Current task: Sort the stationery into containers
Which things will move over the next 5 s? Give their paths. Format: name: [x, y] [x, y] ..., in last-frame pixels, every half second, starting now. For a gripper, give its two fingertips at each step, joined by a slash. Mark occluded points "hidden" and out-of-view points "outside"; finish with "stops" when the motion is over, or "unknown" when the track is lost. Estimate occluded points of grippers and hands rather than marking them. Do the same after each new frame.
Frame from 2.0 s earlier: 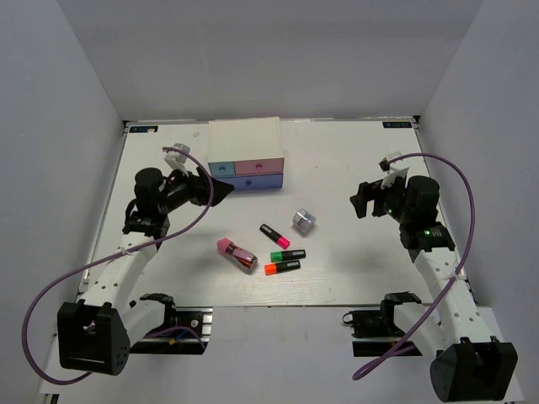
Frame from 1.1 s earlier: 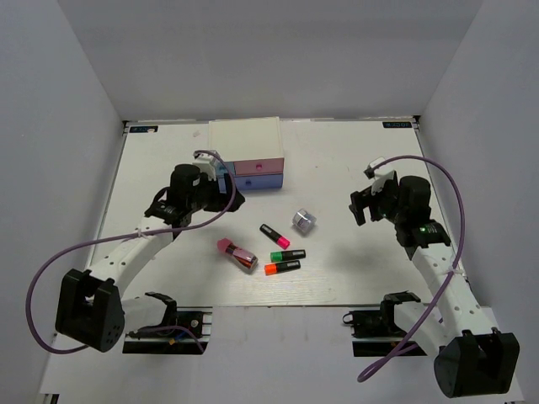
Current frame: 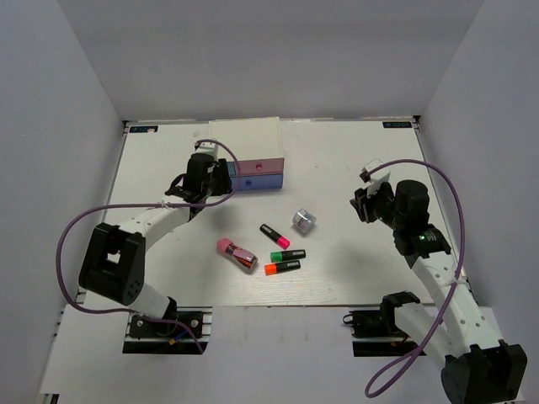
light blue drawer: [221, 168] [221, 168] [221, 168] [221, 168] [221, 168] [221, 168] [221, 168] [220, 174] [217, 180] stops
robot's left gripper: [215, 182]/[230, 181] [216, 175]/[227, 174] [216, 177]/[228, 175] [217, 173]/[228, 171] [218, 171]/[227, 170] [218, 170]/[225, 169] [220, 170]/[223, 170] [217, 182]/[221, 181] [216, 192]/[220, 192] [210, 203]/[229, 201] [206, 202]/[228, 198]
robot's right gripper: [350, 200]/[358, 195] [350, 200]/[358, 194] [350, 200]/[359, 194] [349, 200]/[358, 194] [349, 200]/[358, 194] [348, 201]/[358, 194] [348, 201]/[357, 194] [348, 201]/[357, 194] [348, 201]/[358, 194] [347, 202]/[358, 194] [338, 209]/[358, 193]

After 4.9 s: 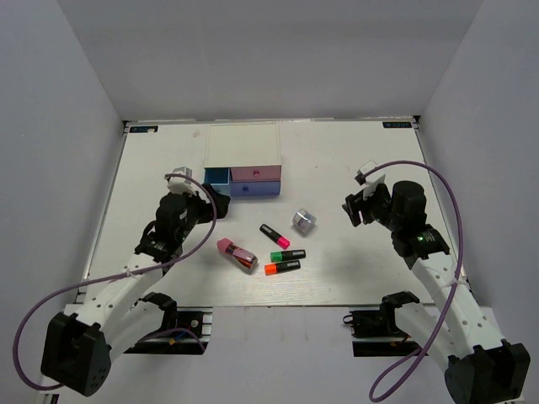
clear jar of clips: [304, 221] [304, 221] [304, 221] [304, 221] [304, 221] [303, 219] [299, 215] [260, 185] [231, 169] [220, 165] [217, 169]
robot's left gripper: [205, 201]/[228, 197] [201, 184]/[225, 185] [205, 193]/[228, 198] [201, 196]/[224, 202] [200, 196]/[223, 204] [199, 196]/[222, 203] [199, 196]/[222, 203] [196, 195]/[219, 202] [187, 195]/[211, 201] stops
robot's right gripper: [342, 205]/[359, 193] [327, 226]/[339, 202] [325, 240]/[324, 214] [314, 225]/[307, 200] [309, 228]/[298, 206] [307, 225]/[294, 204] [303, 225]/[294, 210] [261, 194]/[258, 175] [228, 169]/[230, 151] [218, 171]/[221, 154] [216, 175]/[219, 160]

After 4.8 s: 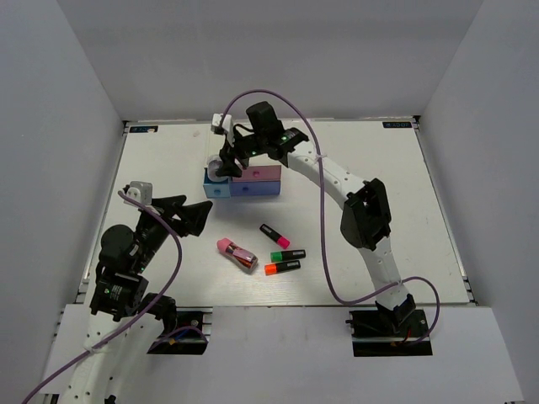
robot's right gripper: [216, 174]/[219, 158] [216, 174]/[218, 159] [216, 172]/[220, 157] [217, 171]/[222, 156] [216, 176]/[223, 153] [222, 175]/[228, 152] [223, 174]/[229, 150] [248, 208]/[251, 184] [249, 203]/[252, 177] [232, 185]/[230, 157] [223, 194]/[219, 169]

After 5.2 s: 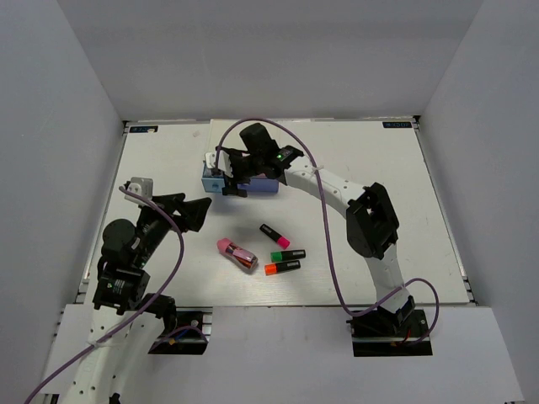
clear jar of clips: [215, 170] [214, 171] [213, 171] [215, 179] [213, 180] [214, 181] [214, 182] [214, 182] [214, 182] [214, 181] hidden
robot's left gripper: [184, 193]/[208, 197] [184, 193]/[208, 197] [184, 193]/[208, 197] [184, 193]/[208, 197] [184, 193]/[208, 197] [185, 193]/[209, 197] [193, 194]/[210, 191] [200, 197]/[214, 185] [203, 197]/[217, 183] [203, 190]/[216, 175] [207, 185]/[218, 170]
robot's right gripper: [222, 194]/[218, 168] [224, 198]/[217, 172] [228, 206]/[219, 181] [222, 196]/[220, 189] [220, 205]/[215, 183] [220, 196]/[217, 169] [245, 192]/[250, 165] [266, 178]/[269, 170] [272, 190]/[275, 179] [273, 198]/[277, 187] [272, 199]/[276, 187]

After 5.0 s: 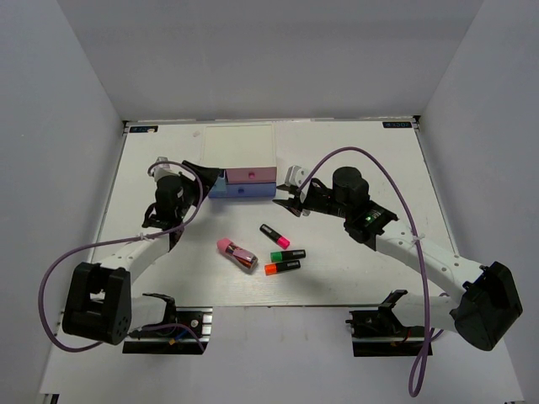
robot's left gripper: [207, 185]/[218, 170] [209, 178]/[219, 163] [210, 177]/[219, 162] [209, 178]/[219, 162] [203, 183]/[216, 168] [176, 177]/[198, 176] [166, 181]/[190, 181] [173, 181]/[197, 180] [211, 188]/[224, 186] [238, 197]/[246, 192] [246, 196]/[255, 188]
robot's right gripper: [272, 199]/[276, 187] [272, 201]/[276, 189] [271, 208]/[279, 185] [272, 214]/[282, 186] [271, 210]/[276, 195] [247, 198]/[257, 192] [246, 189]/[260, 187] [252, 189]/[265, 188] [270, 196]/[270, 196] [304, 174]/[317, 166] [315, 170]/[329, 163]

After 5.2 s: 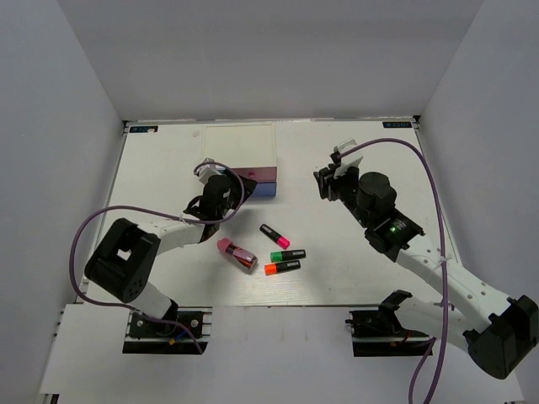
robot's left gripper: [246, 190]/[255, 182] [248, 184]/[256, 176] [248, 177]/[254, 172] [251, 176]/[254, 173] [252, 177]/[255, 174] [251, 189]/[254, 187] [245, 204]/[259, 194] [235, 197]/[242, 193] [179, 194]/[204, 195] [175, 200]/[201, 204] [178, 201]/[204, 206]
robot's right gripper: [315, 172]/[328, 165] [315, 172]/[329, 165] [315, 172]/[329, 164] [315, 171]/[329, 164] [315, 172]/[329, 164] [315, 171]/[329, 164] [310, 174]/[331, 163] [292, 204]/[301, 191] [250, 248]/[254, 229] [233, 257]/[241, 238] [235, 262]/[243, 244]

